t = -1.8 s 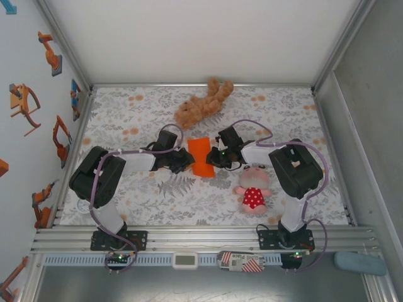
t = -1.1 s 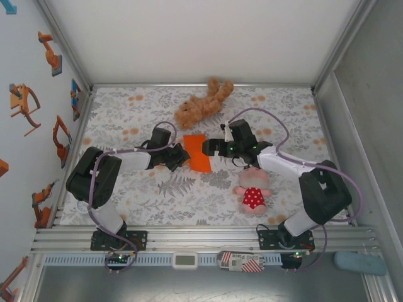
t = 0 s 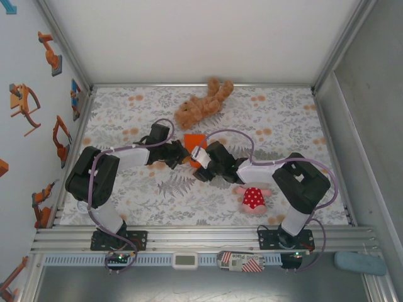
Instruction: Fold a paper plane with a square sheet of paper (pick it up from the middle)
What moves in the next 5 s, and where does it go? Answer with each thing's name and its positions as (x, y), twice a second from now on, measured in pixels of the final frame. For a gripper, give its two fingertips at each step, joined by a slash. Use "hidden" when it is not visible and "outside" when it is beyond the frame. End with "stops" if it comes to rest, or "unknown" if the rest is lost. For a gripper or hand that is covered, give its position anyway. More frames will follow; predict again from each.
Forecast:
orange paper sheet: (196, 152) (196, 151) (195, 156) (194, 160) (194, 163) stops
robot's left gripper: (191, 157)/(191, 157) (191, 157)/(191, 157) (187, 160)/(190, 157) (181, 151)/(184, 147) (191, 156)/(194, 154) (196, 155)/(199, 153) stops
robot's right gripper: (195, 171)/(201, 162) (193, 164)/(197, 159) (194, 166)/(194, 166) (194, 175)/(194, 175) (195, 181)/(195, 181) (196, 176)/(196, 176) (200, 173)/(200, 173) (202, 171)/(203, 170) stops

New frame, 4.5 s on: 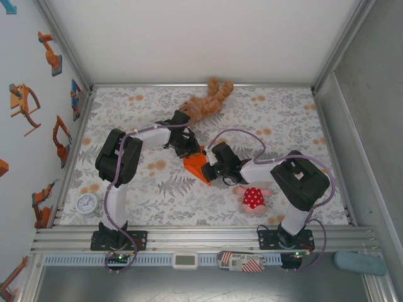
robot's left gripper: (198, 155)/(200, 154) (196, 154)/(200, 152) (188, 155)/(191, 154) (189, 157)/(192, 156) (189, 157)/(192, 156) (189, 157)/(192, 156) (187, 150)/(191, 148) (194, 162)/(197, 160) (195, 164)/(197, 163) (195, 165)/(197, 164) (194, 167)/(195, 166)

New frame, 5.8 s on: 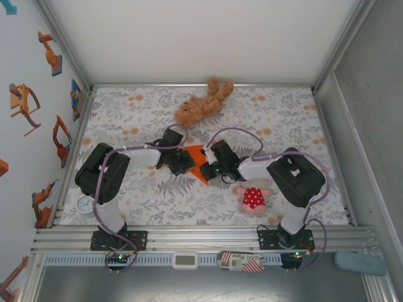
robot's left gripper: (193, 169)/(195, 167) (191, 164)/(193, 162) (188, 157)/(191, 155) (188, 157)/(190, 156) (188, 157)/(190, 156) (186, 156)/(190, 154) (192, 163)/(195, 162) (196, 168)/(197, 167) (195, 170)/(196, 169) stops
robot's right gripper: (201, 170)/(201, 170) (201, 170)/(201, 170) (201, 170)/(201, 170) (201, 169)/(201, 169) (201, 170)/(201, 170) (201, 170)/(201, 170) (201, 169)/(201, 169) (201, 169)/(201, 169) (201, 169)/(201, 169) (201, 168)/(202, 168) (206, 159)/(209, 159)

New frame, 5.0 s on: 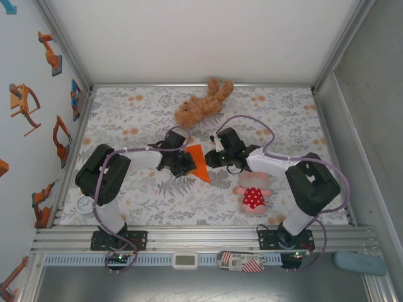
robot's right gripper: (206, 160)/(209, 159) (199, 168)/(199, 168) (198, 173)/(198, 173) (199, 176)/(199, 176) (200, 177)/(200, 177) (202, 179)/(202, 179) (208, 183)/(208, 183) (208, 177)/(208, 177) (204, 179)/(204, 179) stops

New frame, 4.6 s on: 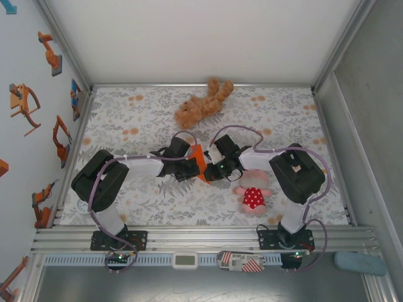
robot's left gripper: (199, 174)/(199, 173) (199, 173)/(200, 173) (192, 170)/(193, 170) (179, 167)/(180, 166) (170, 157)/(172, 156) (176, 164)/(182, 159) (179, 167)/(186, 161) (180, 169)/(185, 164) (182, 167)/(186, 163) (188, 162)/(191, 158) (190, 161)/(191, 159)
robot's right gripper: (204, 178)/(205, 178) (204, 179)/(205, 179) (204, 178)/(204, 178) (203, 176)/(203, 176) (203, 173)/(203, 173) (198, 163)/(199, 164) (200, 167)/(203, 168) stops

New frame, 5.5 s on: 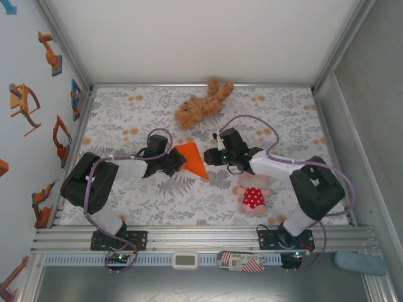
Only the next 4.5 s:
robot's left gripper: (187, 163)/(187, 162) (186, 158)/(187, 157) (185, 159)/(186, 159) (185, 160)/(186, 159) (185, 160)/(186, 159) (185, 160)/(186, 158) (185, 159)/(186, 158) (183, 160)/(186, 157) (170, 153)/(178, 145) (170, 167)/(175, 162)
robot's right gripper: (205, 156)/(212, 156) (201, 170)/(206, 167) (195, 171)/(201, 167) (195, 172)/(201, 168) (196, 171)/(200, 168) (196, 172)/(200, 168) (197, 173)/(201, 169) (199, 171)/(200, 170) (198, 175)/(198, 175) (197, 176)/(197, 176)

